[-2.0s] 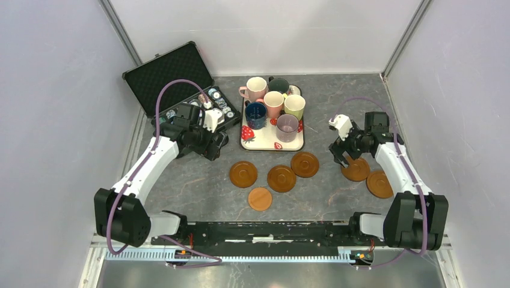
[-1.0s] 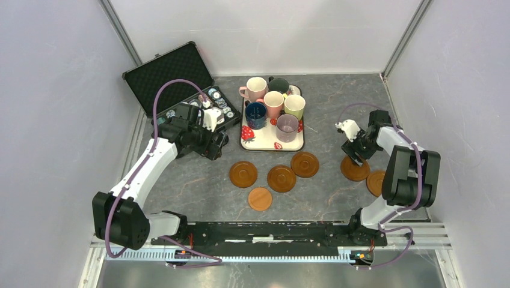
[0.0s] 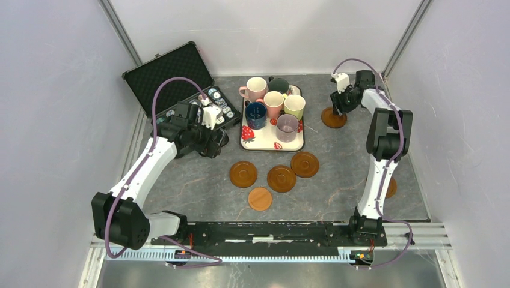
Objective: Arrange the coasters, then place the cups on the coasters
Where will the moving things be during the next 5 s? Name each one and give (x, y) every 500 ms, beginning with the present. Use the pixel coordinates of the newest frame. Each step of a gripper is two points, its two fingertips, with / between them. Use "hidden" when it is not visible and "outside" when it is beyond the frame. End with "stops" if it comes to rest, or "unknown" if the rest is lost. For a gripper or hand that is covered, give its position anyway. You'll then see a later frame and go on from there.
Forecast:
brown wooden coaster: (380, 184) (380, 184) (380, 184) (380, 184) (380, 184) (380, 182) (376, 169) (370, 136) (370, 126) (369, 115) (368, 110)
robot's left gripper: (201, 141)/(219, 152) (202, 141)/(220, 151) (202, 139)/(220, 149) (202, 145)/(220, 156) stops
robot's right gripper: (334, 113)/(342, 108) (333, 106)/(342, 102) (352, 103)/(369, 92) (372, 168)/(387, 154) (380, 186)/(394, 174) (381, 183)/(392, 176) (376, 165)/(384, 161) (373, 130)/(380, 127) (372, 109)/(379, 107) (371, 106)/(380, 103) (364, 100)/(379, 91)

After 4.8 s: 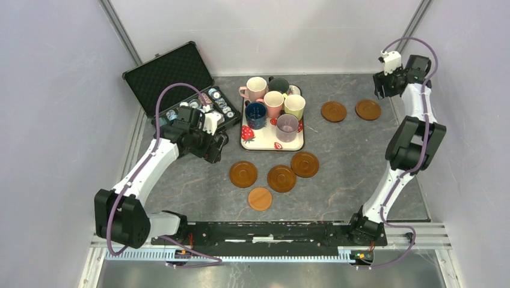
brown wooden coaster: (304, 165) (304, 165) (304, 165) (304, 165) (330, 156) (356, 148) (373, 142) stops
robot's right gripper: (375, 93)/(389, 87) (331, 144)/(343, 131) (310, 160)/(320, 143) (305, 165)/(314, 151) (331, 157)/(338, 149) (368, 144)/(377, 139) (375, 139)/(385, 134) (367, 129)/(380, 120) (305, 169)/(311, 153) (285, 179)/(289, 161) (286, 174)/(289, 162)

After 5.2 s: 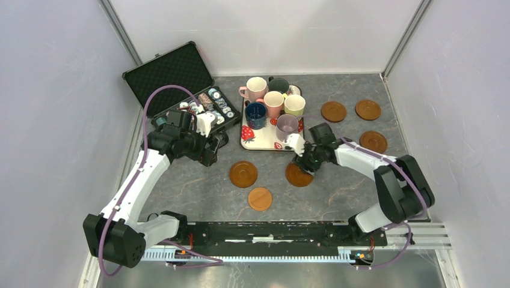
brown wooden coaster: (300, 173) (341, 171) (375, 180) (383, 180) stops
brown wooden coaster: (243, 174) (243, 174) (243, 174) (243, 174) (243, 174) (243, 174) (243, 174) (243, 174) (257, 177) (295, 166) (320, 156)
robot's left gripper: (197, 149)/(216, 159) (197, 149)/(216, 159) (197, 149)/(216, 159) (197, 149)/(216, 160) (197, 150)/(216, 160) (192, 147)/(212, 154) (187, 145)/(207, 149) stops
robot's right gripper: (302, 171)/(306, 161) (345, 170)/(351, 162) (380, 178)/(387, 173) (389, 178)/(397, 172) (373, 160)/(382, 149) (289, 163)/(292, 146) (253, 173)/(255, 156) (243, 172)/(245, 156) (260, 174)/(262, 163) (302, 163)/(306, 154) (328, 146)/(334, 139)

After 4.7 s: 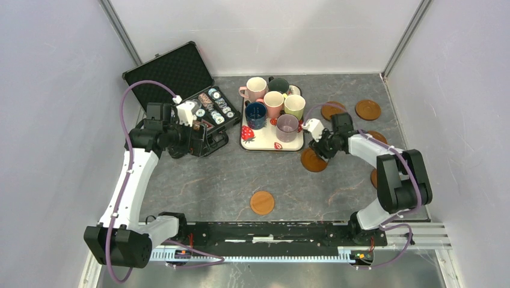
brown wooden coaster: (314, 160) (326, 153) (338, 147) stops
light orange wooden coaster: (262, 203) (262, 203) (262, 203) (262, 203) (262, 203) (262, 203) (283, 193) (305, 182) (325, 179) (345, 178) (346, 177)
robot's right gripper: (318, 157)/(324, 149) (334, 144)/(340, 137) (342, 143)/(348, 136) (320, 144)/(326, 132) (277, 184)/(276, 168) (264, 200)/(262, 186) (274, 192)/(273, 184) (311, 178)/(312, 171) (338, 174)/(341, 168) (352, 177)/(356, 169) (351, 147)/(360, 132)

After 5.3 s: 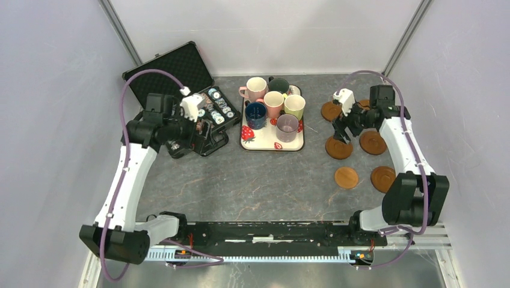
strawberry-print tray: (273, 119) (273, 119) (273, 119) (273, 119) (273, 123) (274, 132) (275, 140) (276, 144) stops
pale pink mug: (255, 88) (255, 88) (255, 88) (255, 89) (256, 93) (255, 102) (253, 111) (253, 115) stops
dark green mug: (278, 87) (278, 87) (278, 87) (279, 87) (280, 92) (280, 100) (279, 107) stops
salmon pink mug: (273, 103) (273, 103) (273, 103) (273, 104) (274, 108) (274, 117) (274, 125) (274, 130) stops
pale yellow-green mug: (294, 106) (294, 106) (294, 106) (294, 107) (295, 112) (296, 120) (297, 128) (297, 132) stops
dark blue mug: (256, 115) (256, 115) (256, 115) (256, 115) (256, 120) (257, 129) (257, 138) (257, 143) stops
mauve mug: (287, 127) (287, 127) (287, 127) (287, 128) (288, 133) (288, 142) (289, 151) (289, 156) stops
robot's left gripper: (195, 136)/(214, 146) (230, 132)/(241, 143) (234, 120)/(247, 125) (218, 105)/(233, 107) (215, 102)/(230, 104) (216, 106)/(231, 107) (220, 105)/(234, 109) (229, 105)/(237, 116) (226, 102)/(236, 113) (224, 111)/(234, 122) (228, 121)/(237, 133)
robot's right gripper: (333, 136)/(344, 122) (309, 127)/(318, 119) (301, 125)/(310, 122) (299, 131)/(303, 129) (303, 136)/(303, 136) (306, 154)/(307, 154) (305, 167)/(315, 161) (312, 133)/(324, 123) (292, 110)/(302, 101) (302, 124)/(309, 112) (307, 158)/(310, 152)

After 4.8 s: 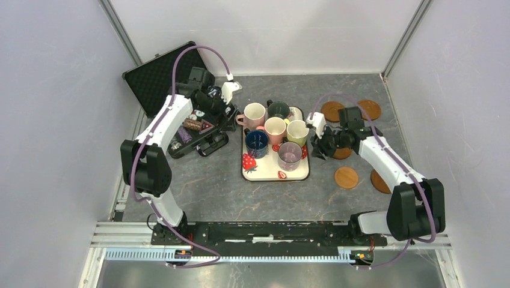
mauve mug: (289, 156) (288, 156) (278, 156) (278, 156) (278, 156) (279, 159) (278, 164) stops
robot's left gripper: (227, 118)/(235, 130) (230, 122)/(238, 135) (241, 127)/(247, 141) (275, 131)/(283, 144) (281, 138)/(292, 146) (285, 145)/(295, 154) (288, 150)/(296, 163) (254, 107)/(267, 116) (241, 108)/(255, 113) (237, 104)/(251, 110) (232, 100)/(247, 104)
robot's right gripper: (310, 154)/(313, 147) (298, 163)/(300, 156) (283, 174)/(283, 165) (310, 146)/(314, 138) (326, 143)/(332, 135) (328, 142)/(333, 135) (322, 155)/(329, 139) (301, 162)/(298, 143) (292, 160)/(286, 143) (294, 164)/(289, 154) (294, 168)/(292, 158)

